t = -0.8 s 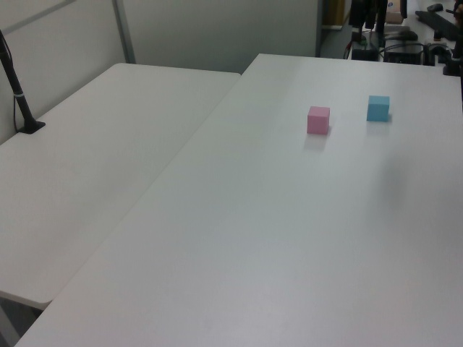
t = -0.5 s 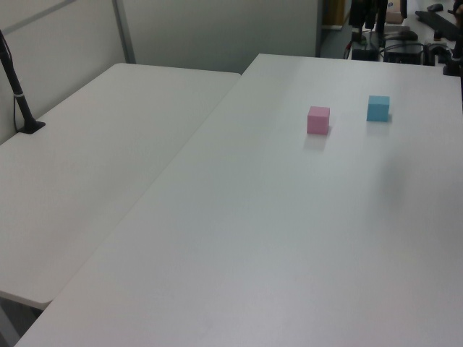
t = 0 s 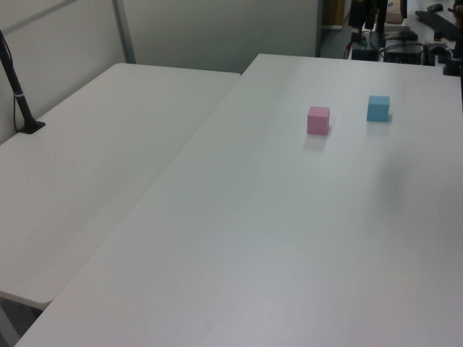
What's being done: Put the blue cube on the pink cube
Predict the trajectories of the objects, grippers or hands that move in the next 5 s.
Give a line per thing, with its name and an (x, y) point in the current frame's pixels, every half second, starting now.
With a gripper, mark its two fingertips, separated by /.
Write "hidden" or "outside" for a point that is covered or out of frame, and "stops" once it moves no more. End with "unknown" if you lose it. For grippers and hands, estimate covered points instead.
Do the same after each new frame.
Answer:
blue cube: (378, 108) (378, 108) (378, 108) (378, 108) (378, 108) (378, 108) (381, 96) (366, 76) (334, 80) (324, 94) (321, 100)
gripper: (369, 29)/(356, 42) (369, 29)/(357, 41) (382, 24)/(385, 37) (392, 46)/(395, 58) (380, 84)/(382, 97) (380, 96)/(382, 109) (386, 101)/(386, 109) (374, 68)/(374, 73) (341, 78)/(338, 84) (330, 91)/(328, 98) (328, 93)/(324, 104)

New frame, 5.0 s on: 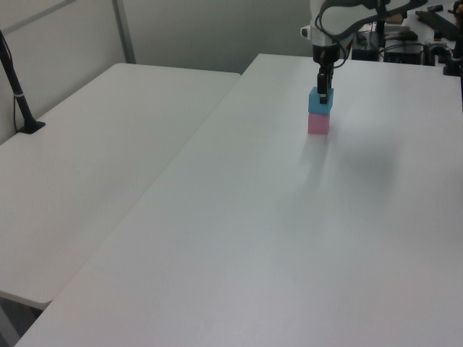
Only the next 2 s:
gripper: (328, 93)/(324, 104) (328, 71)/(320, 85) (366, 25)/(350, 36) (373, 8)/(357, 18) (368, 13)/(355, 23)

